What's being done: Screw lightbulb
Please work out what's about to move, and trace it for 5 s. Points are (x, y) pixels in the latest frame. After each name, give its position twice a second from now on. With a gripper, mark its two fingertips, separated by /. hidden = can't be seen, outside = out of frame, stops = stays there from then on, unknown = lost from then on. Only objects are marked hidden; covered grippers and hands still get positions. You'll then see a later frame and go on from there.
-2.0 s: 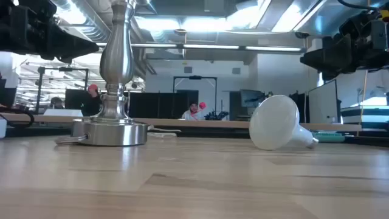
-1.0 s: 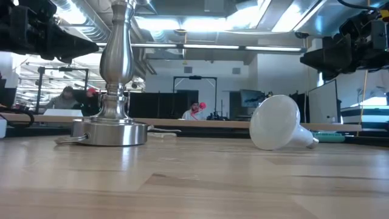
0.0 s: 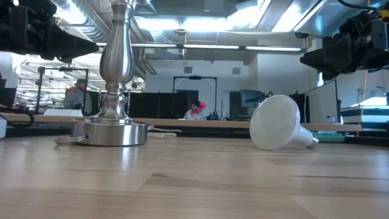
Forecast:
brushed metal table lamp: (114, 76) (114, 76) (114, 76) (114, 76) (114, 76) (114, 76) (114, 76) (114, 76) (114, 76) (125, 69) (175, 72)
white lightbulb: (281, 123) (281, 123) (281, 123) (281, 123) (279, 123) (271, 115) (264, 88) (252, 52) (245, 34) (243, 15) (251, 2)
robot's left gripper: (100, 51)/(98, 50) (100, 46)/(99, 45) (100, 33)/(98, 29) (100, 33)/(98, 29) (100, 33)/(98, 29) (100, 34)/(99, 30) (99, 26)/(94, 13) (109, 48)/(106, 36) (130, 51)/(128, 43) (145, 42)/(145, 37) (194, 4)/outside
robot's right gripper: (303, 62)/(300, 65) (304, 56)/(301, 63) (302, 40)/(299, 49) (314, 78)/(298, 91) (302, 132)/(285, 134) (295, 142)/(286, 142) (281, 99)/(275, 102) (261, 71)/(257, 73) (252, 55)/(248, 58) (247, 42)/(244, 46) outside/(252, 1)

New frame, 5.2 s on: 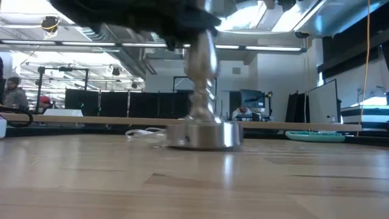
brushed metal table lamp: (203, 77) (231, 79) (221, 75) (220, 75) (210, 77) (194, 73) (159, 54) (156, 52) (160, 52) (162, 80) (174, 79)
white lightbulb: (258, 1) (263, 1) (248, 46) (249, 120) (250, 123) stops
bundled clear power cord: (156, 134) (172, 135) (167, 134) (165, 134) (156, 133) (148, 132) (146, 130) (146, 130) (153, 130) (152, 131) (151, 133)
robot's left gripper: (219, 29)/(222, 24) (251, 22)/(252, 16) (245, 14)/(245, 6) (246, 11)/(246, 3) (245, 6)/outside outside outside outside outside (229, 9)/outside (228, 21)/(224, 14)
robot's right gripper: outside outside (252, 67)/(251, 70) (257, 140)/(256, 138) (263, 144)/(263, 141) (248, 92)/(247, 93) (197, 113)/(193, 104) (161, 140)/(157, 128) (162, 121)/(162, 120) (179, 106)/(180, 104) (235, 74)/(231, 76)

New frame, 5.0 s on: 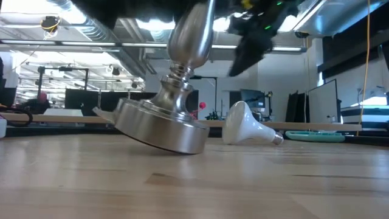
brushed metal table lamp: (174, 79) (188, 78) (188, 78) (188, 78) (187, 78) (185, 78) stops
white lightbulb: (250, 125) (250, 125) (250, 125) (247, 105) (240, 57) (234, 18) hidden hidden hidden hidden hidden
robot's left gripper: (228, 21)/(224, 14) (214, 35)/(211, 30) (213, 37)/(211, 32) (212, 45)/(209, 36) (184, 5)/outside outside outside (198, 10)/outside outside outside outside
robot's right gripper: (235, 74)/(231, 76) (273, 96)/(268, 103) (261, 130)/(257, 131) (259, 133)/(257, 133) (249, 80)/(250, 82) (235, 22)/(237, 27) outside outside outside outside outside

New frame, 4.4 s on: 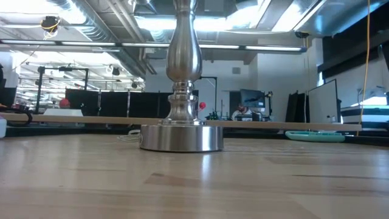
brushed metal table lamp: (183, 78) (183, 78) (183, 78) (183, 78) (183, 78) (183, 77) (184, 77) (184, 77) (182, 68) (181, 57) (186, 54)
bundled clear power cord: (148, 135) (148, 135) (148, 135) (148, 135) (148, 135) (148, 135) (148, 135) (148, 135) (149, 132) (150, 129) (153, 128)
robot's right gripper: outside outside outside outside/(214, 9) (175, 10)/(179, 28) (172, 15)/(174, 23) (172, 13)/(174, 21) (172, 12)/(174, 21) outside/(172, 3) outside outside

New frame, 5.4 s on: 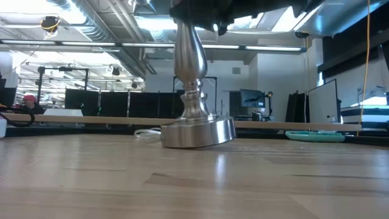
brushed metal table lamp: (193, 75) (201, 76) (202, 77) (202, 77) (202, 77) (202, 77) (202, 77) (202, 77) (202, 77) (202, 77) (205, 75)
robot's right gripper: (171, 16)/(175, 22) (181, 26)/(187, 37) outside outside outside outside outside/(232, 2) (196, 33)/(203, 47) (181, 28)/(185, 34) stops

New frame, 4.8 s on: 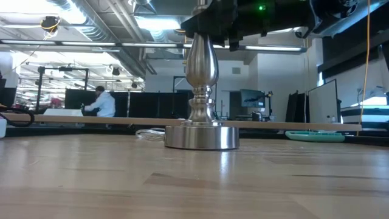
brushed metal table lamp: (202, 77) (209, 73) (214, 67) (231, 68) (248, 70) (214, 49) (201, 46) (193, 53) (193, 55) (194, 56) (201, 50)
bundled clear power cord: (162, 134) (161, 133) (160, 133) (165, 133) (172, 134) (161, 127) stops
robot's right gripper: (181, 29)/(185, 35) (181, 27)/(185, 33) outside outside outside outside outside outside/(175, 1) outside/(175, 2) outside/(176, 4) outside

